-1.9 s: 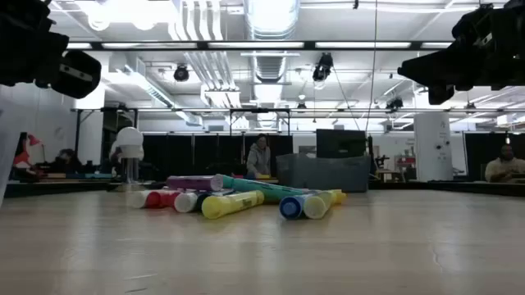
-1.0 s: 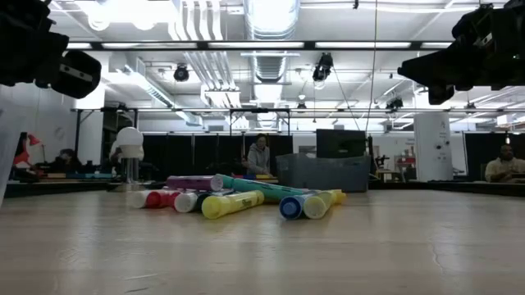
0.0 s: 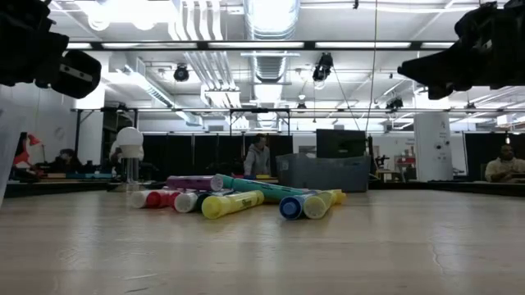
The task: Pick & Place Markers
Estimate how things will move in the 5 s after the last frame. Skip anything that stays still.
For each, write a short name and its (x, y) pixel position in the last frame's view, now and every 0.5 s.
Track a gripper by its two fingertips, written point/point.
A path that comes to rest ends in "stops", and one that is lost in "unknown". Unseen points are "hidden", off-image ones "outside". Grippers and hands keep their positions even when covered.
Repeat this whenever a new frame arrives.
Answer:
orange highlighter: (309, 197) (309, 197) (309, 197) (309, 197) (309, 197) (309, 197) (309, 197) (309, 197) (309, 197) (324, 187) (400, 133)
robot's left gripper: (60, 57)/(60, 57) (67, 61)/(67, 61) outside outside (138, 17)/(138, 17) outside outside outside outside outside outside
robot's right gripper: (400, 69)/(398, 71) (402, 51)/(399, 57) (405, 31)/(403, 38) (400, 29)/(397, 36) (383, 67)/(385, 74) (322, 73)/(327, 84) (314, 127)/(319, 137) (312, 171)/(313, 176) (321, 205)/(321, 206) (325, 199)/(326, 200) (363, 109)/(366, 112)

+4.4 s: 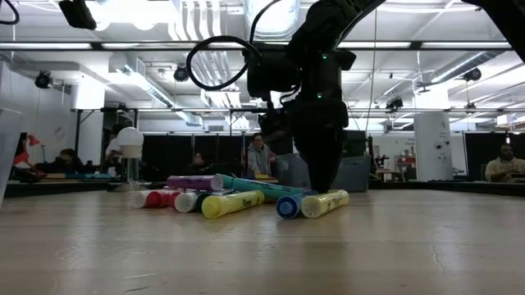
orange highlighter: (309, 197) (385, 144) (461, 90) (522, 48) hidden hidden hidden hidden hidden hidden hidden
robot's right gripper: (320, 204)/(321, 204) (352, 134)/(354, 137) (439, 13)/(444, 19) outside outside outside outside outside outside (368, 14)/(368, 36) (317, 84)/(313, 93)

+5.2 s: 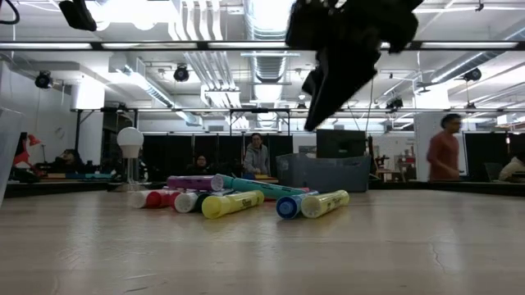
pale yellow highlighter: (326, 203) (325, 204) (324, 205) (323, 205) (323, 205) (335, 206) (359, 204) (445, 107) hidden hidden hidden
teal highlighter: (262, 188) (262, 188) (262, 188) (262, 188) (262, 188) (262, 188) (254, 188) (273, 189) stops
blue highlighter: (297, 204) (297, 204) (297, 204) (297, 204) (297, 204) (292, 204) (274, 205) (259, 205) (281, 206) (283, 206) (277, 206)
bright yellow highlighter: (233, 203) (233, 203) (233, 203) (233, 203) (233, 203) (233, 203) (231, 203) (236, 203) (249, 204) (257, 204) (254, 204)
marker with dark green cap: (216, 201) (216, 201) (216, 201) (216, 201) (216, 201) (216, 201) (214, 201) (221, 201) (225, 201) stops
robot's right gripper: (316, 127)/(311, 131) (352, 196)/(345, 195) (364, 175)/(357, 175) (325, 155)/(336, 164) (320, 175)/(355, 185) (326, 205)/(359, 212) (346, 210)/(352, 211) (426, 115)/(430, 117) outside outside outside

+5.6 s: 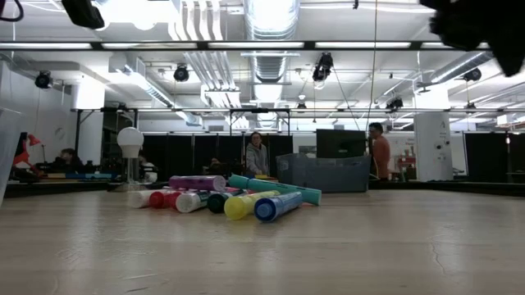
teal highlighter: (274, 189) (274, 189) (274, 189) (274, 189) (280, 184) (311, 139) (393, 56) (495, 52) hidden hidden hidden
bright yellow highlighter: (251, 204) (251, 204) (251, 204) (252, 204) (255, 205) (251, 205) (242, 204) stops
robot's right gripper: (514, 78)/outside (337, 98)/(352, 113) (280, 154)/(287, 158) (282, 183)/(287, 185) (287, 199)/(290, 199) (320, 147)/(321, 148) (400, 44)/(403, 49) outside outside outside outside

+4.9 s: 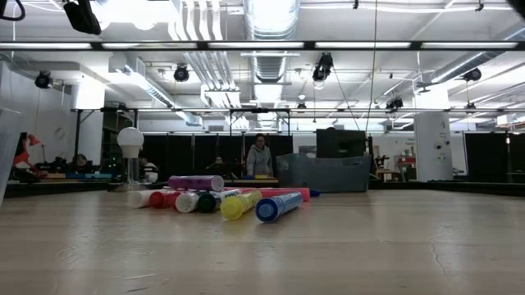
pink highlighter: (274, 195) (274, 195) (274, 195) (274, 195) (274, 195) (276, 195) (288, 176) (312, 83) (464, 48) hidden hidden
robot's right gripper: outside (379, 61)/(384, 74) (301, 79)/(304, 88) (272, 137)/(274, 140) (278, 173)/(278, 176) (288, 199)/(287, 199) (295, 185)/(295, 186) (330, 82)/(332, 86) (488, 47)/(492, 51) outside outside

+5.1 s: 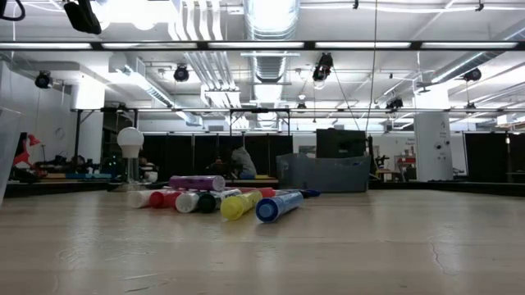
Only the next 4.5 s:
blue highlighter: (279, 206) (279, 206) (279, 206) (279, 206) (279, 206) (282, 182) (286, 159) (288, 145) hidden hidden
bright yellow highlighter: (241, 204) (241, 204) (241, 204) (241, 204) (241, 204) (235, 204) (229, 203) stops
robot's right gripper: outside outside (349, 70)/(340, 82) (291, 145)/(276, 147) (283, 174)/(267, 175) (318, 211)/(300, 212) (317, 210)/(311, 210) (295, 71)/(293, 76) outside outside

